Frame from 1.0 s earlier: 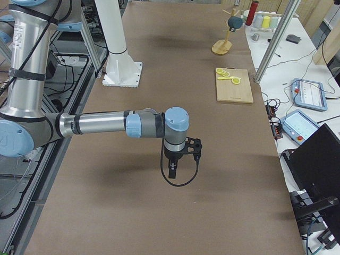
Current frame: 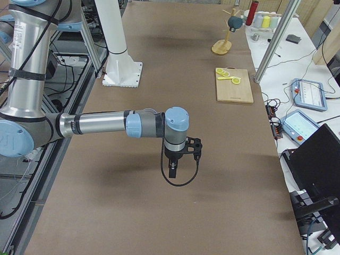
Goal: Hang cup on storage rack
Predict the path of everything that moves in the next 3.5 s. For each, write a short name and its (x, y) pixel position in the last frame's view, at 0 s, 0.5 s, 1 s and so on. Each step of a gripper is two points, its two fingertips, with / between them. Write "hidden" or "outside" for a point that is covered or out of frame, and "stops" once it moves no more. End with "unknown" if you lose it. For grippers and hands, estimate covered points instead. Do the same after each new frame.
robot's right gripper: (173, 159)/(172, 176) (173, 158)/(172, 176) (174, 157)/(173, 174) (172, 152)/(171, 170) stops

